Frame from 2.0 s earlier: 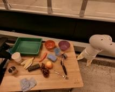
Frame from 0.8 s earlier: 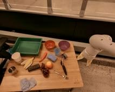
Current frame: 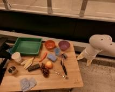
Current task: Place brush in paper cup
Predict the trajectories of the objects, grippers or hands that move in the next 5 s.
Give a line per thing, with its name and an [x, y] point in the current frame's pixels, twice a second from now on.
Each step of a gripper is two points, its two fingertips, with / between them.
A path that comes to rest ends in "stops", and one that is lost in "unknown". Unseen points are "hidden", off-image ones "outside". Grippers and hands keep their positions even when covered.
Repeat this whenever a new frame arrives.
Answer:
dish brush with black handle: [64, 64] [64, 64] [64, 64] [64, 64] [64, 64] [64, 64] [64, 64] [64, 64] [64, 64] [63, 62] [55, 61]
robot's right gripper: [78, 59]/[89, 65] [73, 59]/[84, 64] [64, 60]/[74, 64] [61, 58]/[71, 62] [60, 58]/[69, 61] [57, 60]/[66, 61] [57, 62]/[66, 63] [61, 63]/[65, 64] [63, 63]/[63, 63] [62, 59]/[63, 59] [52, 59]/[53, 59]

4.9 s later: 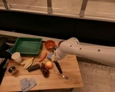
dish brush with black handle: [57, 61] [50, 60] [47, 58] [40, 55] [31, 53] [28, 53] [25, 54] [22, 56] [22, 58] stops
robot's right gripper: [55, 59]/[56, 59] [46, 59]/[46, 59] [46, 58]/[46, 58] [38, 54]/[39, 54] [29, 53]/[30, 53] [28, 53]/[29, 53] [23, 55]/[24, 54] [21, 57]/[22, 56] [21, 59]/[22, 58] [20, 61]/[23, 58] [19, 62]/[26, 56]

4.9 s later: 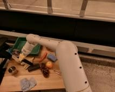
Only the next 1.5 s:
robot's right gripper: [19, 62]/[25, 56] [19, 61]/[26, 55] [23, 58]/[32, 52] [35, 53]/[46, 49]

